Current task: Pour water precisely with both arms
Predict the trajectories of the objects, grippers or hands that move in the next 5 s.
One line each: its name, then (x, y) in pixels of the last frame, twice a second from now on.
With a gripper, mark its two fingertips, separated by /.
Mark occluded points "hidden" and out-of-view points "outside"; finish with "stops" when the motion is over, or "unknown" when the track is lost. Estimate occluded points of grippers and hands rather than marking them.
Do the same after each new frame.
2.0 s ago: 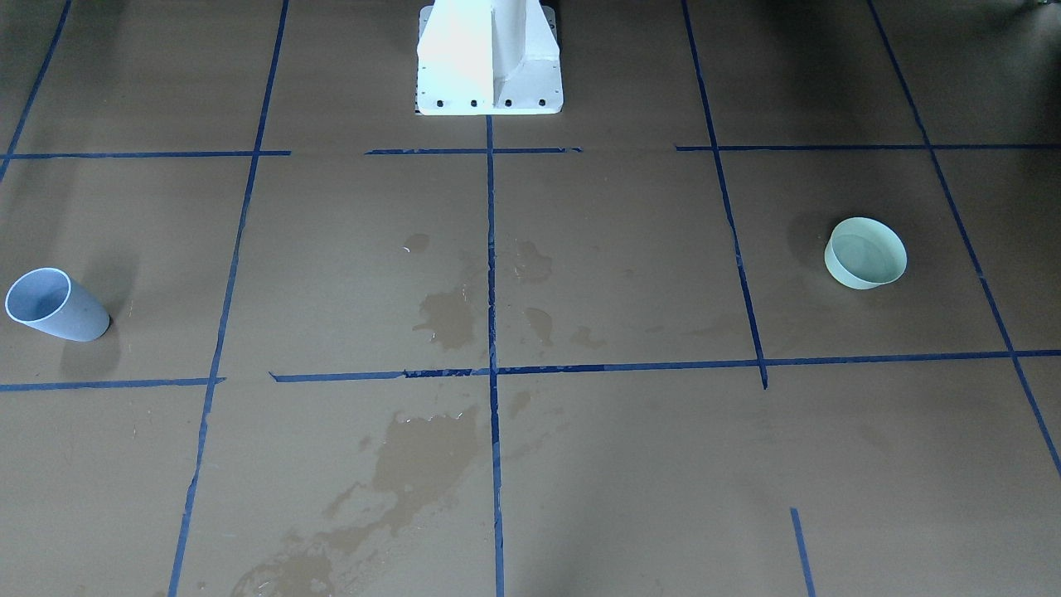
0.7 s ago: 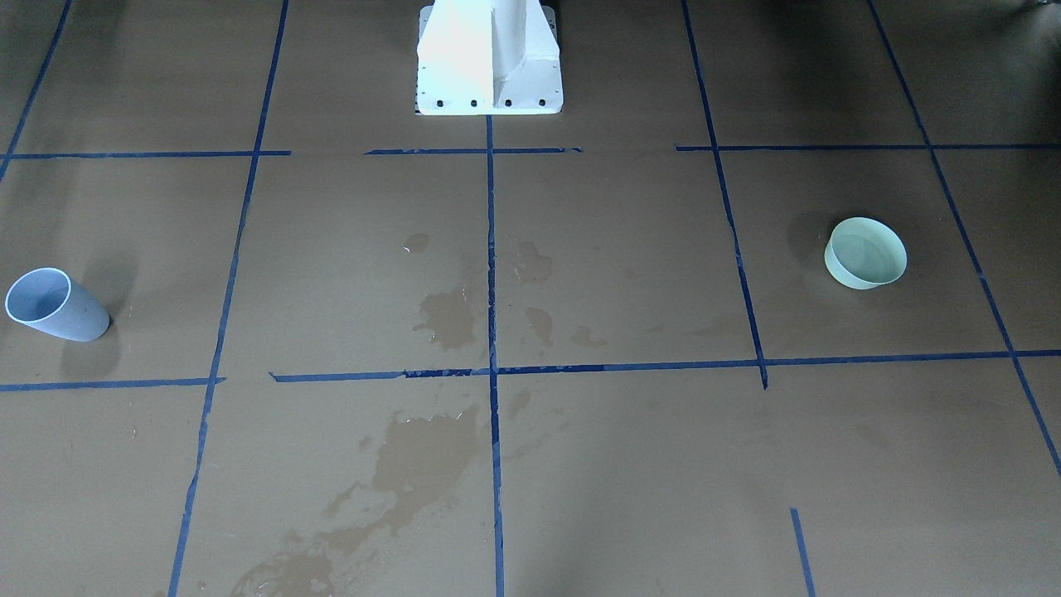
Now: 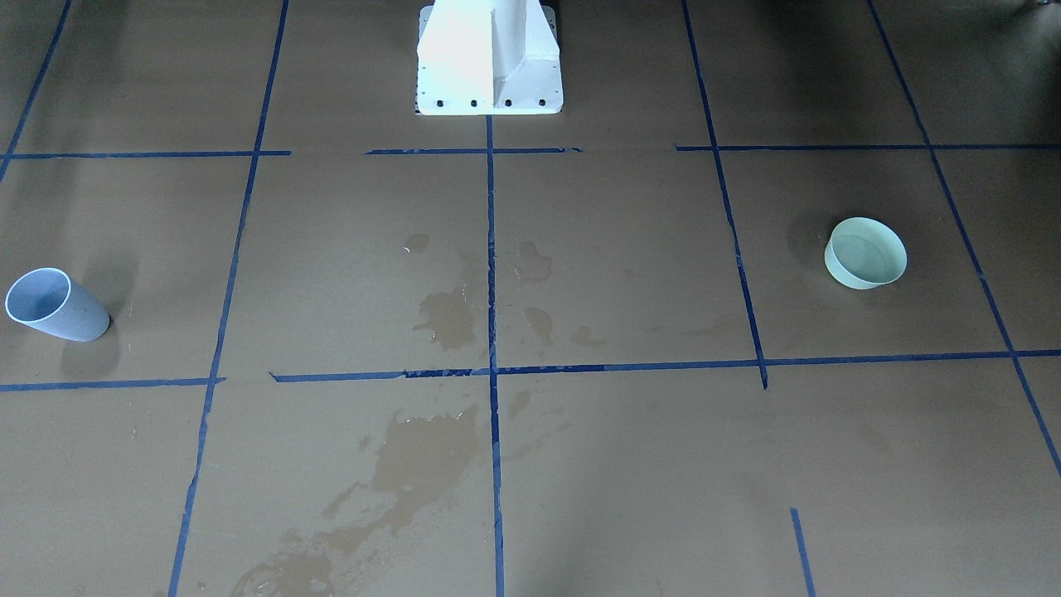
pale green bowl: (865, 252) (865, 252) (865, 252) (865, 252) (865, 252) (854, 256) (806, 262) (674, 264) (604, 268) (543, 273) (492, 278)
robot's left gripper: outside outside/(1032, 171) (1035, 204)/(978, 196) (941, 246)/(890, 245) (915, 264)/(868, 262) (885, 265)/(869, 264) (840, 278)/(838, 277) (706, 277)/(705, 276) (592, 269)/(590, 268) (547, 282)/(545, 282) (526, 287)/(524, 287)

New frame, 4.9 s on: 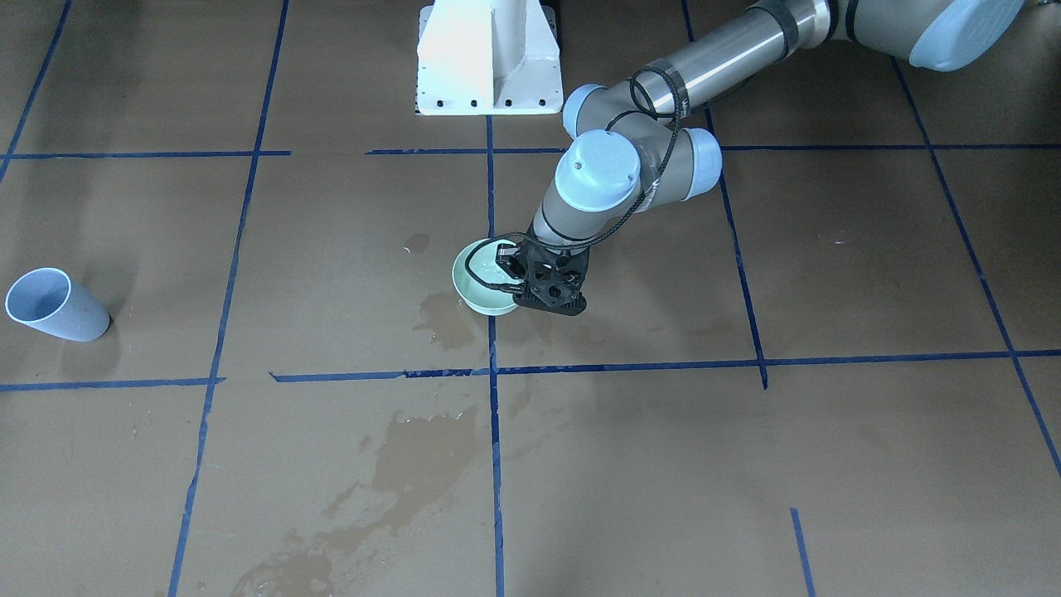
robot's left gripper: (528, 287)/(526, 286) (531, 290)/(514, 286) (565, 290)/(512, 277) (572, 290)/(519, 276) (574, 291)/(521, 278) (578, 288)/(525, 274) stops
robot's right gripper: outside outside (40, 213)/outside (77, 230)/(13, 240) (89, 249)/(22, 253) (92, 261)/(23, 260) (109, 277)/(43, 277) (113, 281)/(48, 282) (95, 290)/(29, 289) (99, 312)/(34, 310) (97, 318)/(33, 316)

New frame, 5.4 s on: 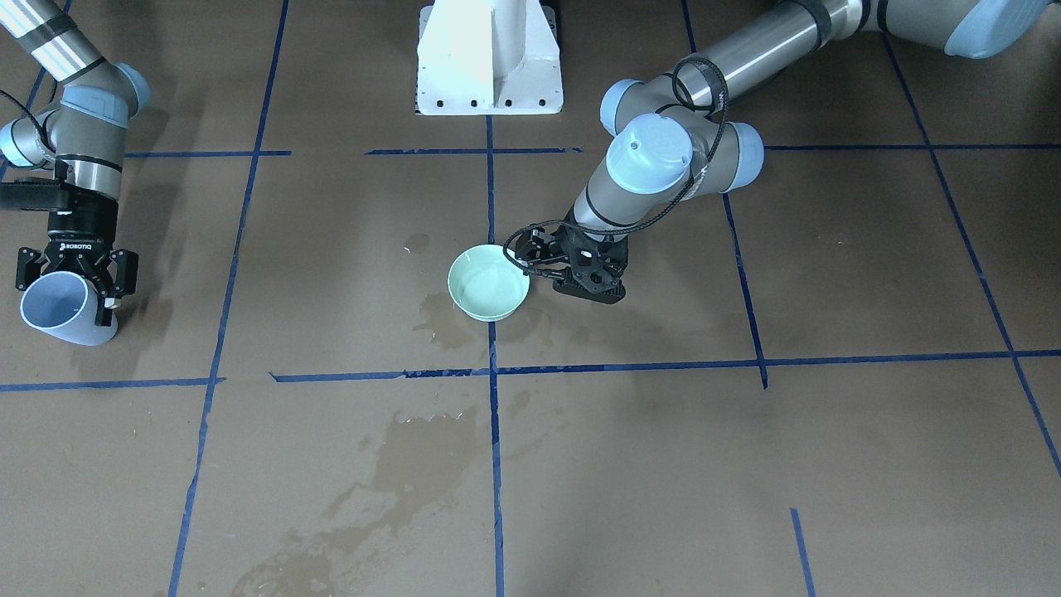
light blue cup: (68, 308) (130, 310) (193, 312) (272, 306) (392, 282) (406, 273) (413, 265) (420, 258) (419, 255) stops
robot's left gripper: (581, 284)/(528, 271) (580, 282)/(527, 270) (583, 281)/(530, 268) (592, 284)/(538, 271) (613, 282)/(557, 268) stops
robot's right gripper: (103, 325)/(48, 324) (130, 321)/(73, 328) (204, 327)/(144, 340) (334, 315)/(278, 329) (427, 294)/(375, 307) (435, 287)/(388, 295) (442, 281)/(401, 281) (443, 274)/(408, 272) (437, 272)/(411, 267) stops

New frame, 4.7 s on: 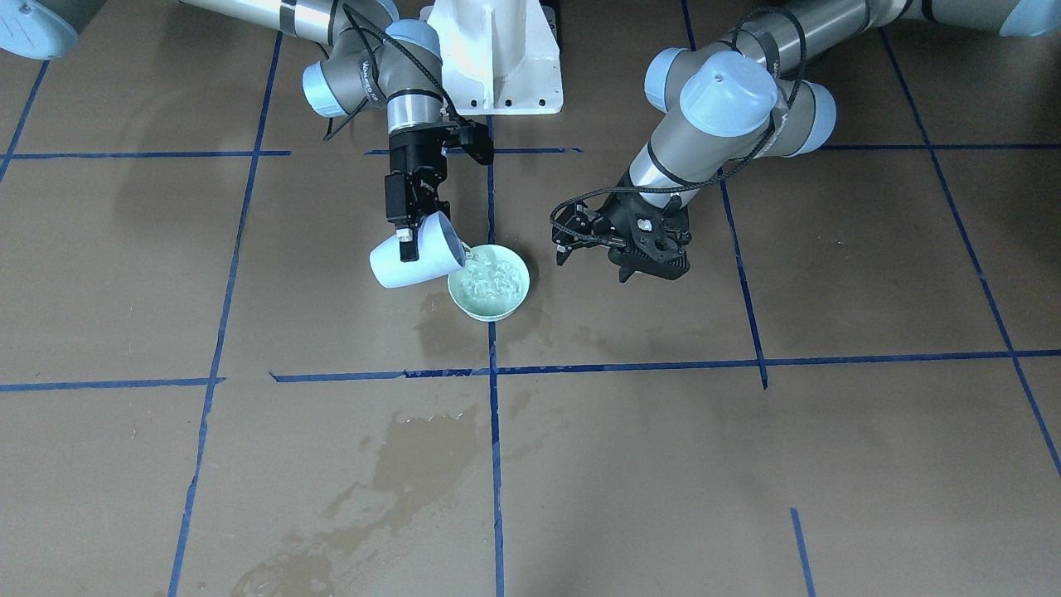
light blue cup: (416, 252) (417, 246) (419, 240) (400, 231) (335, 214) (270, 197) (194, 214) (110, 254) (64, 276) (47, 284) (43, 286)
robot's right gripper: (433, 270)/(412, 262) (427, 271)/(409, 262) (434, 263)/(410, 254) (441, 251)/(396, 247) (387, 218)/(327, 220) (303, 210)/(242, 216) (199, 240)/(143, 246) (133, 276)/(79, 281) (97, 296)/(43, 299) (83, 301)/(29, 302) (77, 304)/(24, 305)

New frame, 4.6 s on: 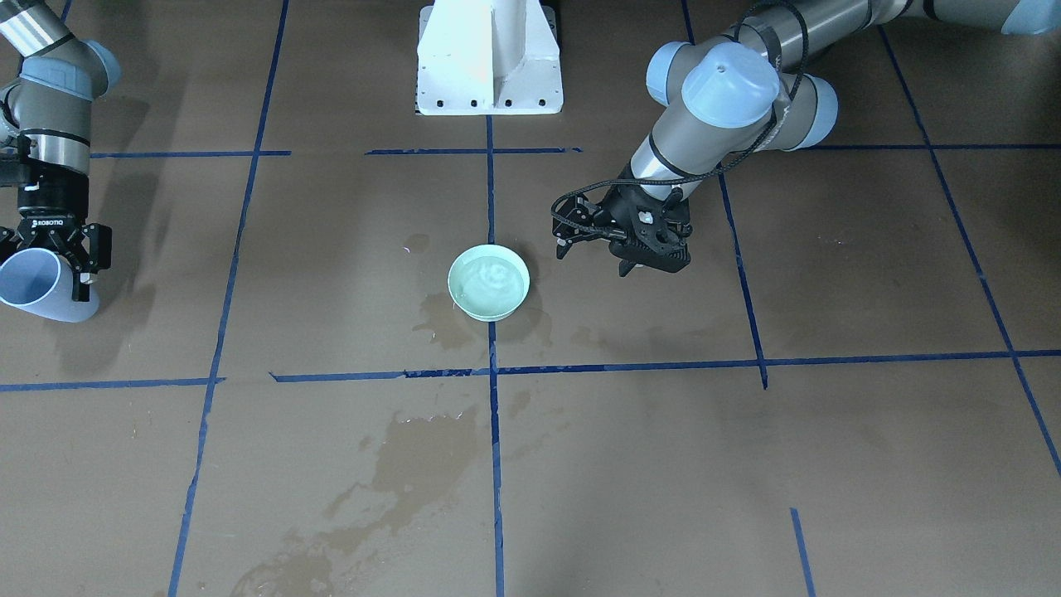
robot's left gripper: (618, 272)/(561, 255) (618, 271)/(561, 255) (617, 271)/(561, 255) (617, 271)/(560, 254) (616, 270)/(560, 253) (615, 267)/(558, 252) (612, 267)/(555, 252) (607, 266)/(550, 253) (591, 273)/(534, 262) (573, 277)/(516, 273) (562, 275)/(508, 276)
robot's right gripper: (82, 301)/(28, 303) (77, 305)/(23, 306) (72, 304)/(19, 306) (73, 300)/(10, 302) (64, 289)/(0, 295) (37, 283)/outside (4, 291)/outside outside outside outside outside

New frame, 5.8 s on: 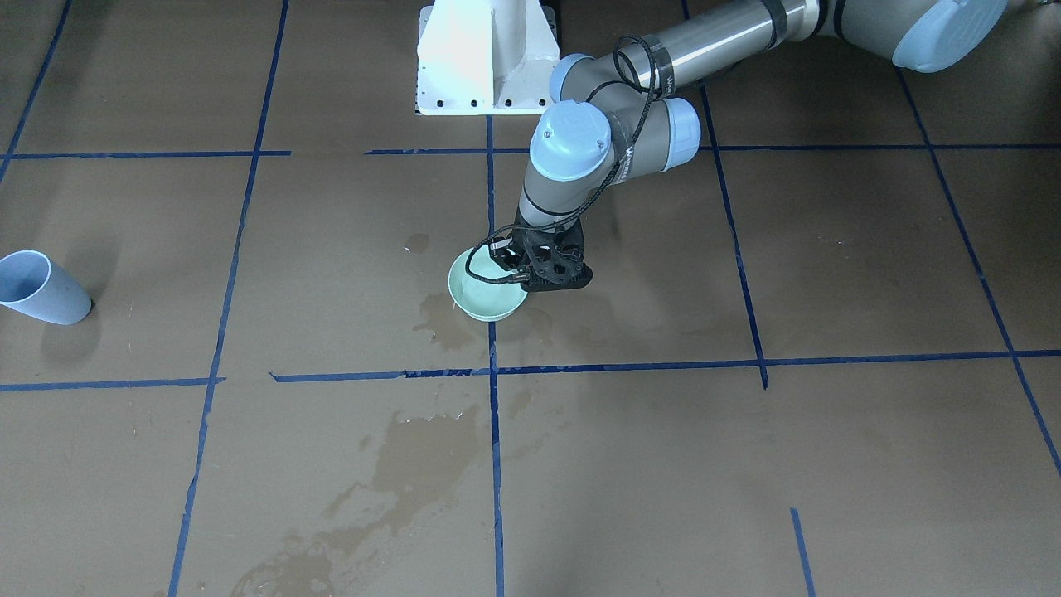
pale green bowl: (487, 282) (526, 288) (564, 295) (672, 295) (754, 288) (817, 277) (881, 266) stops
robot's left gripper: (538, 274)/(516, 275) (529, 279)/(528, 279) (596, 295)/(594, 295) (702, 302)/(701, 302) (824, 298)/(822, 298) (903, 287)/(902, 286) (916, 274)/(914, 274) (920, 274)/(911, 271) (956, 280)/(909, 263) outside/(1029, 283) outside

